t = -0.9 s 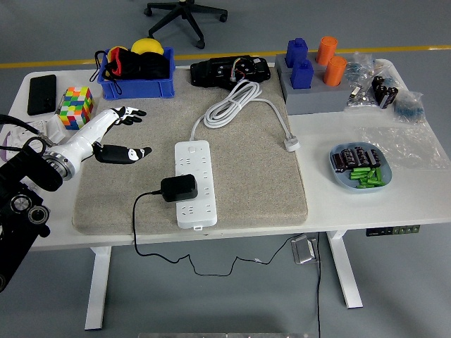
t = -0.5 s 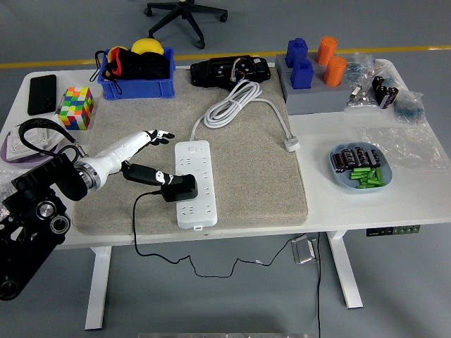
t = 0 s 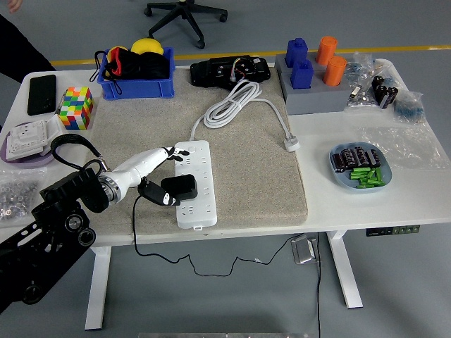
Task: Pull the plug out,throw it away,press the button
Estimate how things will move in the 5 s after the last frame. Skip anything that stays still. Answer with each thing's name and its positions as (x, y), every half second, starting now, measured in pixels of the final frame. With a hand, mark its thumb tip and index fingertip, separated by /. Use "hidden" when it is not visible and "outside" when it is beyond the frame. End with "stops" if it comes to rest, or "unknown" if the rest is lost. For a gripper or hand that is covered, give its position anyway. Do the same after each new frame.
black power adapter plug: (179, 188) (179, 188) (182, 185) (166, 163) (147, 163) (145, 166) (140, 170) stops
white and black robot hand: (178, 203)/(188, 154) (183, 201)/(192, 167) (188, 195)/(192, 167) (173, 173)/(173, 148) (155, 171)/(154, 147) (156, 172)/(154, 142) (165, 163)/(162, 118) (181, 152)/(184, 122) (178, 145)/(188, 140) (179, 146)/(190, 148) (182, 147)/(192, 149)
human hand with watch on the right: (9, 7)/(13, 11) (116, 20)/(131, 25) (171, 144)/(213, 154) (173, 144)/(211, 155) (175, 142)/(213, 147) (174, 144)/(213, 149) (173, 143)/(213, 149) (174, 142)/(213, 149) (183, 139)/(213, 149) (189, 139)/(213, 149) (189, 139)/(213, 149)
human hand on the left: outside outside outside outside (1, 35)/(0, 41) (2, 46)/(0, 52) (4, 48)/(1, 57) (7, 51)/(2, 60) stops

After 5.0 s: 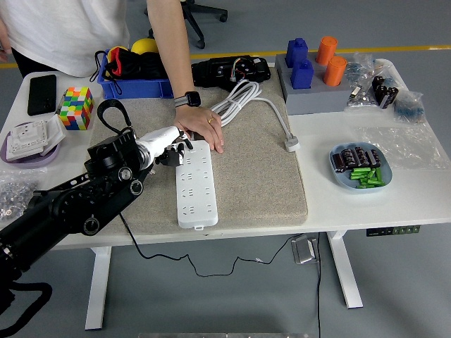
white and black robot hand: (182, 147)/(192, 149) (183, 149)/(193, 150) (178, 120)/(190, 119) (136, 109)/(134, 84) (104, 106)/(73, 72) (90, 110)/(57, 77) (81, 112)/(49, 76) (75, 112)/(43, 74) (77, 113)/(46, 75) (78, 112)/(49, 74) (79, 111)/(50, 73)
human hand with watch on the right: (189, 139)/(213, 149) (189, 139)/(213, 149) (188, 139)/(213, 149) (78, 48)/(90, 57) outside outside outside outside outside outside outside

